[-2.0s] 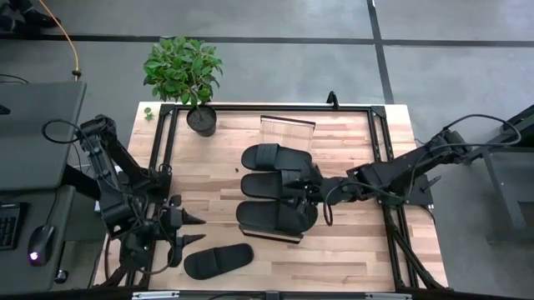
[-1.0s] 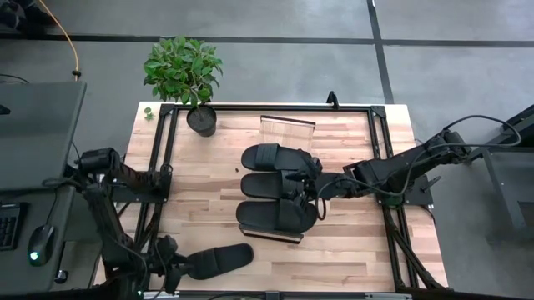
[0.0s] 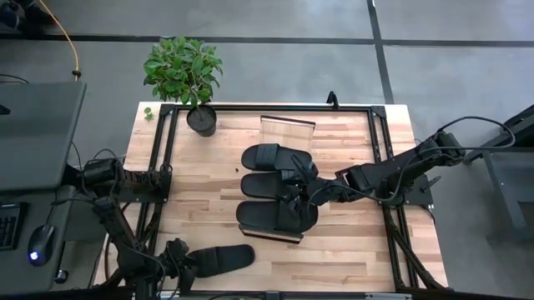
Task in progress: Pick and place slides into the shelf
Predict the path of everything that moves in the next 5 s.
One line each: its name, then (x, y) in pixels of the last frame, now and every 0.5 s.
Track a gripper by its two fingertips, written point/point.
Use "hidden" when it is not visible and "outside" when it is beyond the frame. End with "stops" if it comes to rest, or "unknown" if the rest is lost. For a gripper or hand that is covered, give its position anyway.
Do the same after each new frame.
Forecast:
black slide sandal: (219, 261) (220, 260) (229, 258) (237, 258) (238, 258) (236, 259) (235, 256) (235, 253) (233, 234) (231, 186) (242, 137)
robot's left gripper: (200, 262)/(204, 269) (201, 259)/(205, 266) (213, 254)/(217, 262) (219, 257)/(220, 259) (221, 259)/(221, 259) (223, 264)/(223, 264) (220, 259)/(220, 259) (220, 264)/(220, 264) (215, 249)/(215, 249) (214, 197)/(214, 197) (218, 139)/(218, 139)
robot's right gripper: (275, 195)/(282, 183) (275, 196)/(282, 183) (275, 197)/(281, 184) (275, 198)/(281, 185) (275, 198)/(281, 185) (276, 190)/(283, 178) (284, 179)/(291, 167) (285, 179)/(292, 166) (291, 173)/(297, 161) (298, 165)/(304, 153) (298, 159)/(305, 147)

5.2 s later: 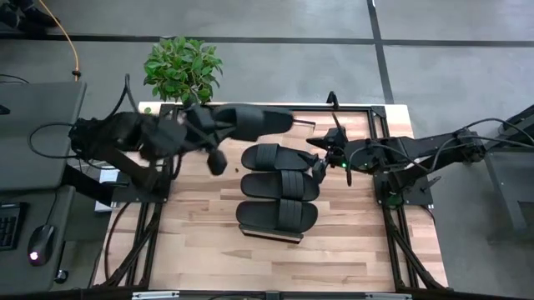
black slide sandal: (250, 121) (281, 109) (279, 115) (279, 120) (280, 124) (282, 128) (282, 130) stops
robot's left gripper: (236, 128)/(236, 128) (261, 106)/(261, 106) (263, 111)/(263, 111) (268, 114)/(268, 114) (273, 115)/(273, 115) (268, 124)/(268, 124) (266, 128)/(266, 128) (265, 133)/(265, 133) (265, 136)/(266, 138) (263, 130)/(264, 135) (255, 124)/(253, 133)
robot's right gripper: (297, 153)/(305, 142) (301, 149)/(309, 138) (315, 140)/(322, 129) (317, 133)/(325, 123) (316, 134)/(324, 124) (315, 138)/(323, 127) stops

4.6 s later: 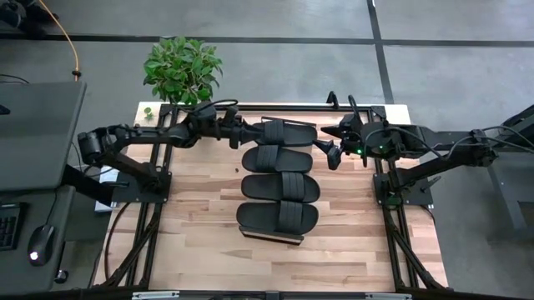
robot's left gripper: (263, 130)/(263, 135) (252, 123)/(249, 133) (234, 141)/(229, 156) (226, 142)/(229, 157) (231, 146)/(234, 161) (229, 148)/(233, 162) (221, 156)/(222, 170) (214, 155)/(215, 169) (210, 153)/(212, 167) (210, 154)/(212, 168) (211, 166)/(210, 181)
robot's right gripper: (312, 140)/(320, 130) (313, 139)/(320, 127) (319, 140)/(325, 127) (332, 144)/(335, 130) (331, 158)/(332, 142) (337, 161)/(337, 145) (344, 170)/(342, 154) (347, 169)/(344, 154) (344, 172)/(342, 157) stops

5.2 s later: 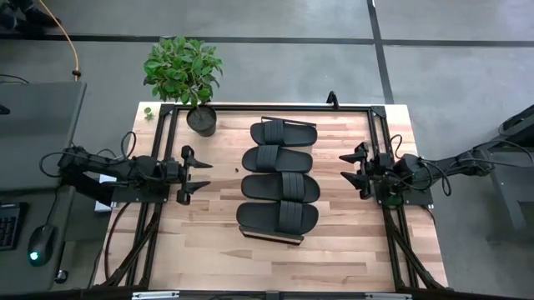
robot's right gripper: (340, 172)/(338, 158) (330, 180)/(330, 166) (330, 186)/(330, 173) (331, 193)/(328, 179) stops

